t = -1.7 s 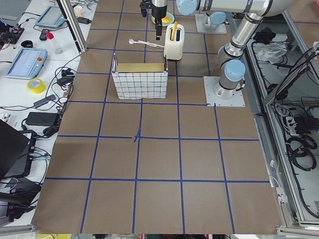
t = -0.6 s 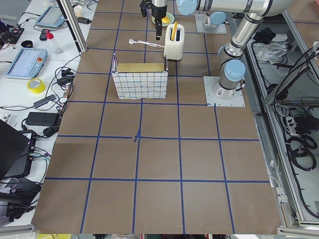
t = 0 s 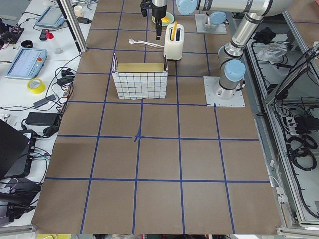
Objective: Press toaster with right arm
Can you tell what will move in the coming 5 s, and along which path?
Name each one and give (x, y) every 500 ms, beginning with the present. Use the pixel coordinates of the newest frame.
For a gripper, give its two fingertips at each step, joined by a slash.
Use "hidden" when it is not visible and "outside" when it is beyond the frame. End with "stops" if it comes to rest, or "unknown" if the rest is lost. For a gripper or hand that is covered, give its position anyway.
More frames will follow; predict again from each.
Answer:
robot's right gripper: outside outside (178, 3)/(178, 3) (178, 13)/(178, 13) (176, 17)/(176, 17) (176, 20)/(176, 20) (177, 23)/(177, 23) (177, 25)/(178, 25) (177, 26)/(177, 26) (177, 28)/(177, 28) (177, 30)/(177, 30)

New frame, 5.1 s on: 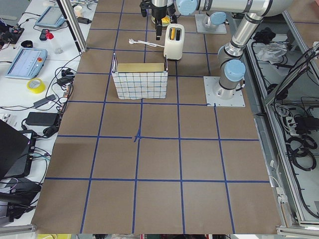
robot's right gripper: (177, 30)/(177, 30) (170, 23)/(170, 23) (165, 11)/(165, 11) outside outside outside outside outside stops

